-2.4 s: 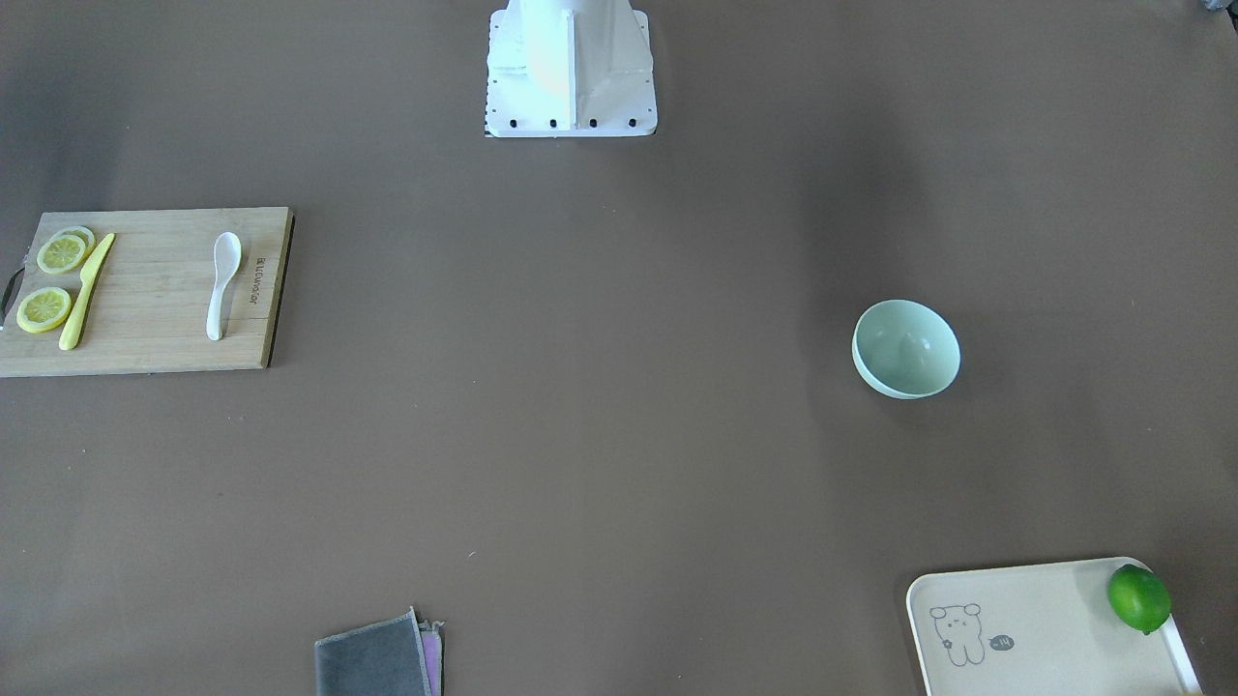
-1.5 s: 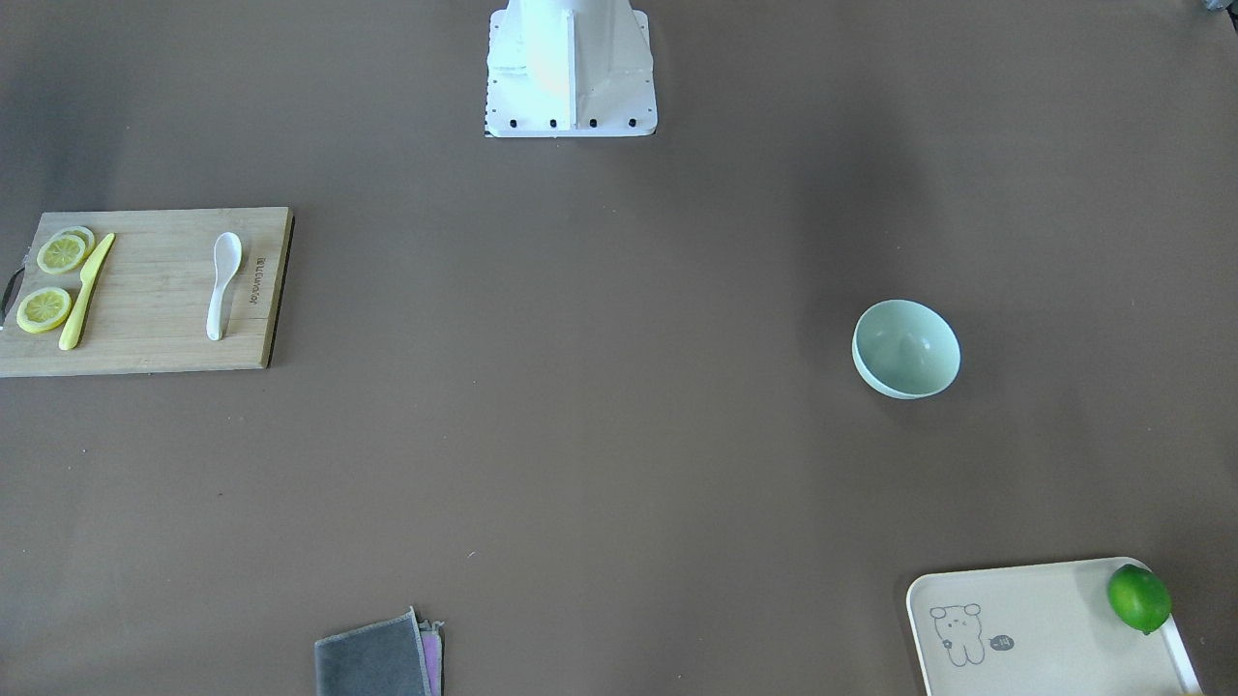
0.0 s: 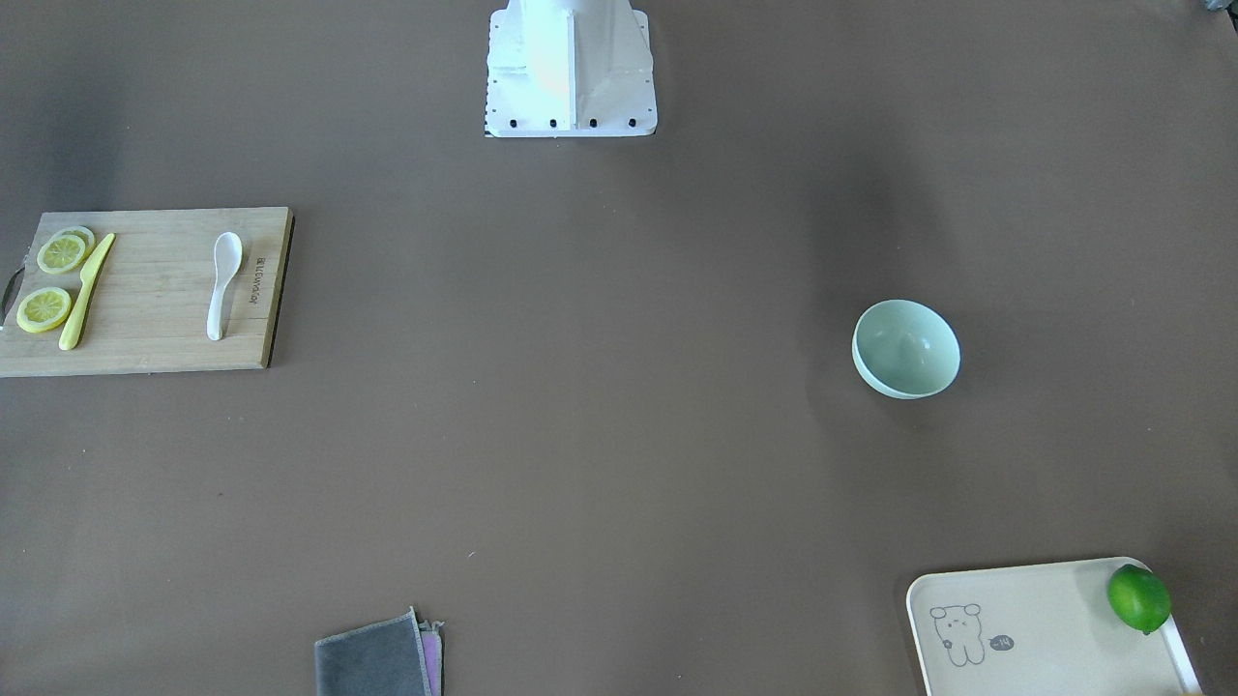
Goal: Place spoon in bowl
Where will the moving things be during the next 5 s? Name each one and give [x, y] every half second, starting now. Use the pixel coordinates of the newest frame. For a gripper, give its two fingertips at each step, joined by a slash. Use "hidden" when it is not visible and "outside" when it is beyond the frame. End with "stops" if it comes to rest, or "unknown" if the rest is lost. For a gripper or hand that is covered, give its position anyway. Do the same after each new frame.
pale green bowl: [905, 350] [905, 350] [905, 350] [905, 350] [899, 352] [892, 353] [804, 339] [691, 321] [636, 320] [604, 319] [604, 319]
robot's left gripper: outside [1194, 301]/[1122, 274] [1065, 345]/[999, 328] [1000, 375]/[949, 359] [965, 372]/[935, 362] [939, 371]/[936, 370] [897, 349]/[893, 348] [744, 334]/[740, 333] [668, 323]/[664, 322] [667, 318]/[640, 312] [796, 311]/[728, 293]
robot's right gripper: outside [14, 281]/outside [103, 300]/[25, 304] [118, 307]/[40, 312] [121, 309]/[44, 315] [121, 309]/[43, 315] [122, 308]/[45, 314] [122, 308]/[45, 314] [122, 308]/[44, 314] [122, 308]/[45, 314] [130, 302]/[55, 307]

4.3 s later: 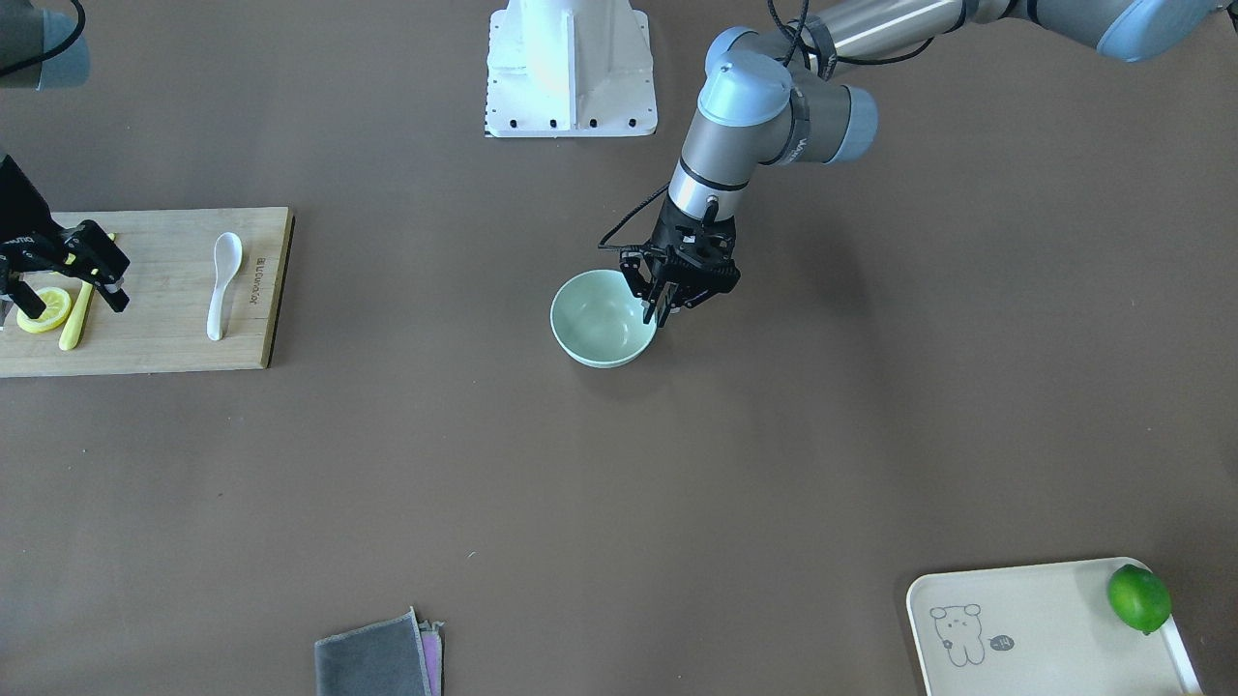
white spoon: [222, 280] [222, 280] [222, 280] [222, 280] [222, 280] [221, 280] [220, 280] [250, 281] [343, 283] [432, 287] [504, 309]
robot's left gripper: [660, 321]/[650, 319] [713, 308]/[661, 296] [953, 318]/[881, 296] [1084, 308]/[1009, 282] [1087, 309]/[1012, 283] [1085, 310]/[1010, 285] [1084, 314]/[1010, 288] stops
robot's right gripper: [122, 308]/[44, 314] [124, 306]/[48, 312] [145, 290]/[73, 292] [205, 281]/[136, 282] [229, 284]/[170, 285] [243, 288]/[187, 290] [236, 296]/[197, 297] [227, 297]/[222, 298] [296, 303]/[291, 303] [449, 297]/[444, 296] [573, 315]/[568, 314]

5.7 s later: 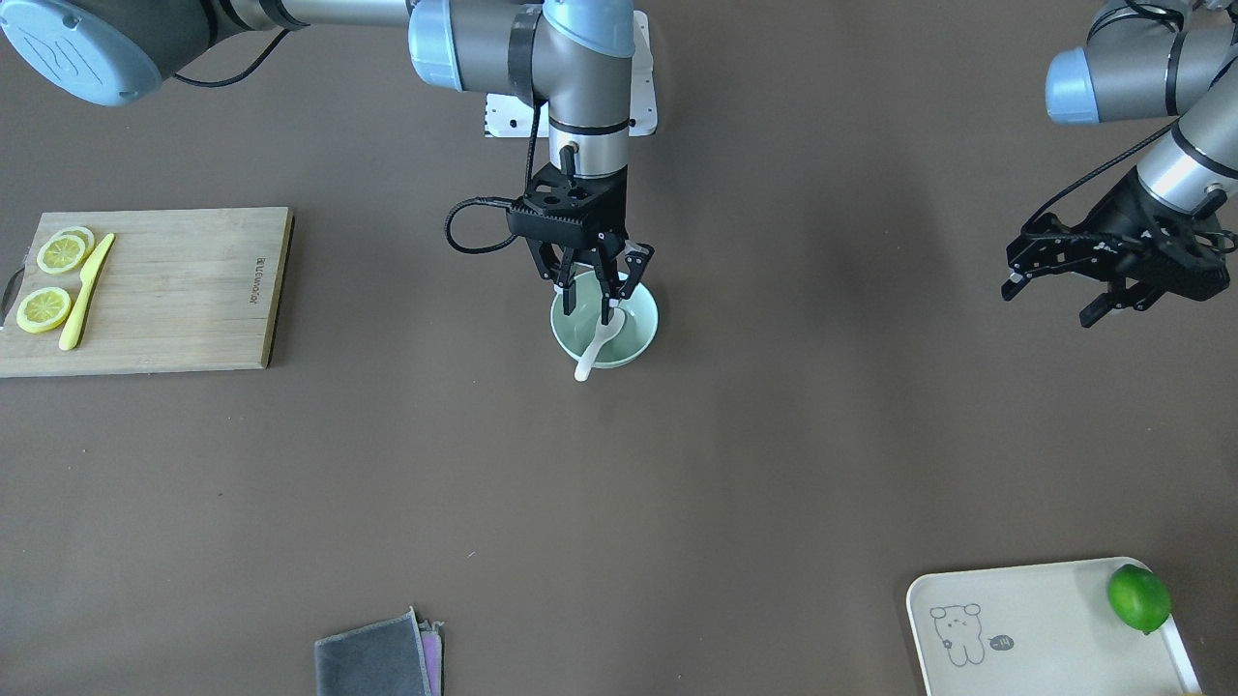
robot's left gripper: [1080, 321]/[1007, 296] [1083, 320]/[1010, 295] [1205, 315]/[1121, 286] outside outside outside outside outside stops
robot's right gripper: [604, 322]/[574, 315] [606, 311]/[533, 299] [473, 323]/[391, 318] [272, 337]/[177, 345] outside outside outside outside outside outside outside

